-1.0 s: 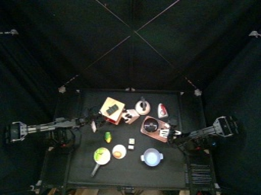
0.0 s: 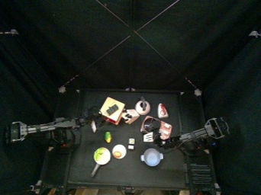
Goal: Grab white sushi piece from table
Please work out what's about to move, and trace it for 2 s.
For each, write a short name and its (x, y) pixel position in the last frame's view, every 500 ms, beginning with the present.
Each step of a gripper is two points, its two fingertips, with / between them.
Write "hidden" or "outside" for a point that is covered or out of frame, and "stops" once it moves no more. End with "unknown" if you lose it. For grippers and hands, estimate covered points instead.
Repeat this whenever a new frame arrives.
right gripper: (144, 141)/(144, 136) (136, 145)/(135, 139) (129, 149)/(128, 143) stops

